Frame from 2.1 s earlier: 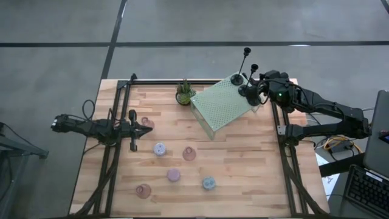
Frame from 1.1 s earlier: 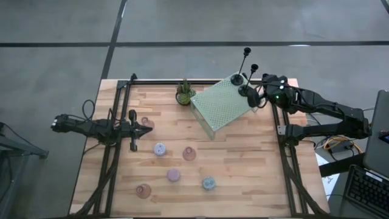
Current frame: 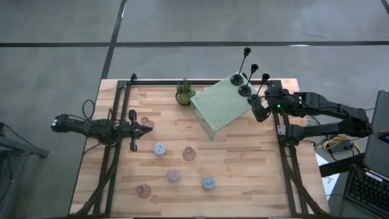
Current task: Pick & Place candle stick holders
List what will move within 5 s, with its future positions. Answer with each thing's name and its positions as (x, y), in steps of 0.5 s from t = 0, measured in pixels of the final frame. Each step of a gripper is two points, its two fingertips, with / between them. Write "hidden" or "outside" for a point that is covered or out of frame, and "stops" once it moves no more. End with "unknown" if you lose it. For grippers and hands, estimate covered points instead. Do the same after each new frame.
robot's right gripper: (254, 107)/(264, 100) (256, 114)/(264, 109) (258, 110)/(261, 108) (259, 108)/(259, 108) (259, 106)/(259, 106) (257, 105)/(257, 105) (256, 107)/(256, 107) (250, 111)/(250, 111) (235, 123)/(235, 123) (230, 138)/(230, 138) (235, 152)/(235, 152)

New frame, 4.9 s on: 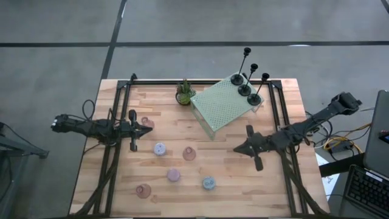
robot's left gripper: (152, 129)/(152, 130) (152, 129)/(152, 130) (152, 129)/(152, 130) (152, 129)/(152, 130) (152, 129)/(152, 130) (151, 128)/(152, 129) (147, 121)/(147, 122) (147, 115)/(147, 115) (172, 123)/(174, 129) (178, 129)/(180, 138) (189, 137)/(191, 147)
robot's right gripper: (233, 151)/(233, 151) (245, 150)/(245, 150) (251, 144)/(251, 144) (250, 138)/(250, 138) (250, 142)/(250, 142) (250, 139)/(250, 139) stops

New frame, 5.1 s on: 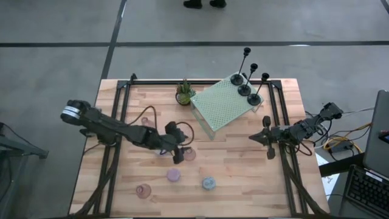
robot's left gripper: (189, 138)/(192, 148) (189, 143)/(191, 151) (189, 145)/(191, 151) (190, 147)/(190, 149) (192, 146)/(192, 146) (190, 146)/(191, 147) (191, 150)/(191, 158) (192, 153)/(191, 161) (193, 152)/(192, 157) (192, 153)/(192, 154) (195, 152)/(195, 152)

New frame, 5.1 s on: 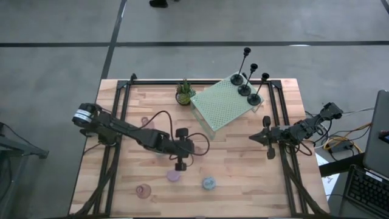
pink glass candlestick holder: (196, 151) (197, 151) (198, 151) (196, 151) (196, 150) (198, 145) (201, 134) (207, 113) (212, 94) (217, 90) (219, 90)
robot's left gripper: (195, 152)/(195, 152) (196, 152)/(196, 154) (200, 149)/(199, 157) (201, 149)/(200, 154) (199, 150)/(199, 151) (200, 145)/(200, 146) (202, 131)/(202, 132) (203, 111)/(203, 111) (208, 86)/(208, 87) (213, 85)/(213, 87) (214, 84)/(214, 85)

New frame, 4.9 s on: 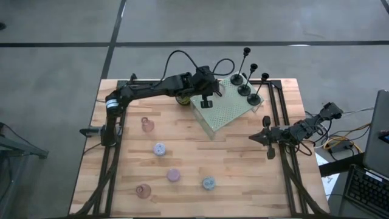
pink glass candlestick holder: (219, 90) (219, 89) (216, 90) (213, 90) (211, 91) (211, 91) (210, 90) (212, 88) (215, 87) (217, 86) (218, 86)
robot's left gripper: (214, 84)/(214, 85) (214, 84)/(214, 85) (214, 84)/(214, 86) (215, 81)/(216, 84) (210, 82)/(211, 86) (205, 86)/(209, 93) (204, 87)/(208, 94) (208, 85)/(212, 92) (211, 84)/(215, 91) (213, 78)/(218, 85) (216, 80)/(219, 88)

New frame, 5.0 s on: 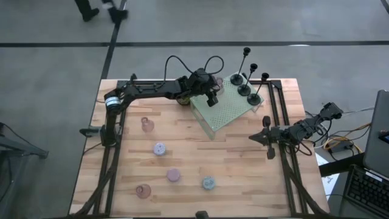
robot's left gripper: (216, 80)/(219, 88) (216, 79)/(219, 86) (219, 78)/(223, 85) (221, 77)/(225, 84) (222, 76)/(226, 83) (221, 77)/(225, 84) (215, 80)/(219, 87) (212, 83)/(215, 88) (213, 85)/(214, 87) (216, 85)/(216, 87) (215, 87)/(216, 88)

